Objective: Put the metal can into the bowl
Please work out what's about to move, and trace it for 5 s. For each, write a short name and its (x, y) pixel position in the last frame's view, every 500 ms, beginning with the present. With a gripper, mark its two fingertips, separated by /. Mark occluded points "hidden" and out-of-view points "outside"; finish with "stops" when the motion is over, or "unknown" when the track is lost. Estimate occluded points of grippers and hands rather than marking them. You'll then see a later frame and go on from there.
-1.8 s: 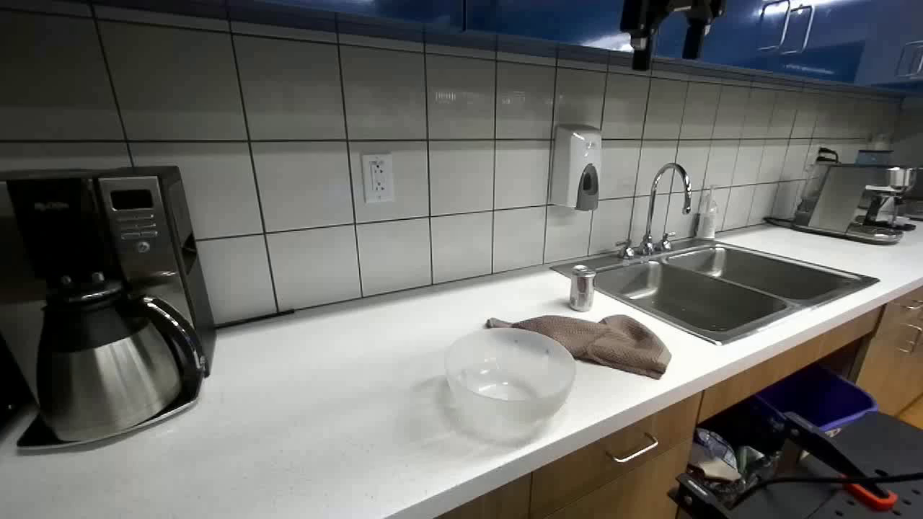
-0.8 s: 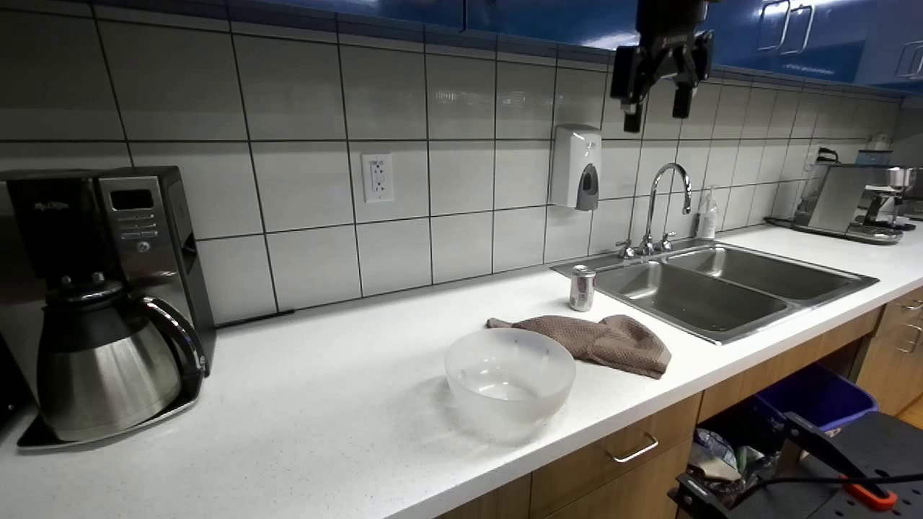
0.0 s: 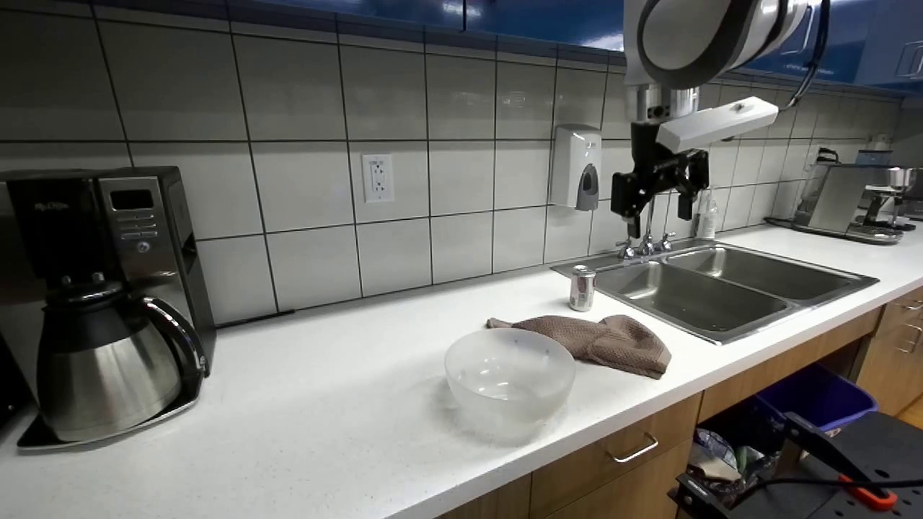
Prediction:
gripper: (681, 217)/(637, 235) (676, 249)/(633, 265) (643, 251)/(603, 263) (609, 249)/(573, 259) (601, 255)/(567, 263) (601, 264)/(567, 271) (608, 266)/(574, 272) (605, 272)/(571, 277) (603, 281)/(569, 286) (604, 289)/(570, 294) (597, 289)/(575, 293)

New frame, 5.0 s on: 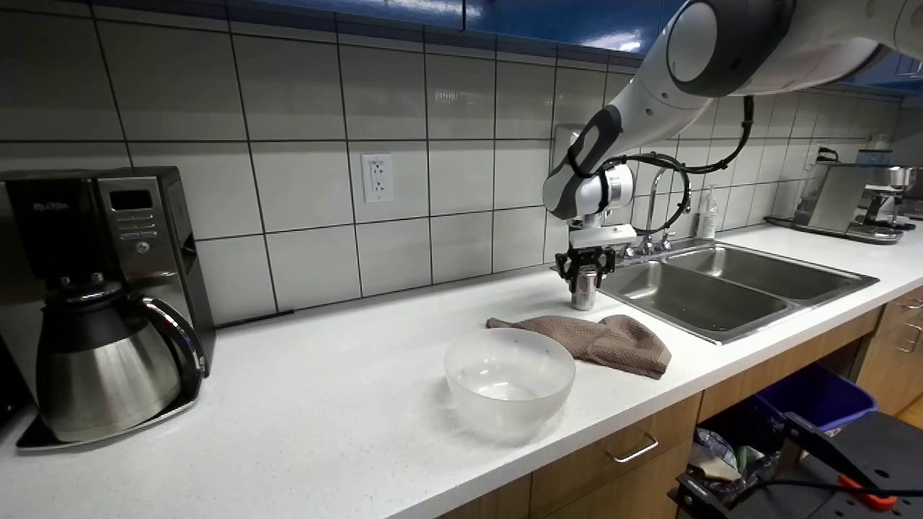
silver metal can: (584, 287) (582, 273) (587, 268) (598, 273) (601, 268) (604, 263) (565, 264) (536, 288) (535, 321) (520, 340) (508, 356)
gripper: (597, 289)/(575, 293) (595, 282)/(573, 286) (599, 264)/(575, 268) (615, 277)/(589, 281) (632, 268)/(604, 275) (619, 261)/(591, 271) (576, 260)/(551, 273) (545, 281)/(522, 297) (541, 311)/(526, 333) (529, 332)/(516, 356) (513, 346)/(499, 369)

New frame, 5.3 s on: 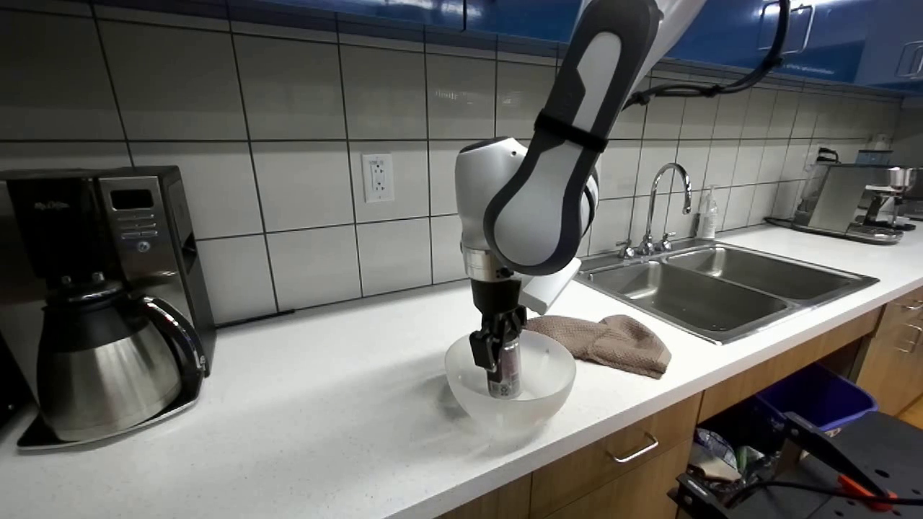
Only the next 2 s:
gripper: (510, 355)/(496, 378) (511, 346)/(491, 379) (512, 308)/(491, 338) (543, 254)/(515, 279) (579, 226)/(542, 248)

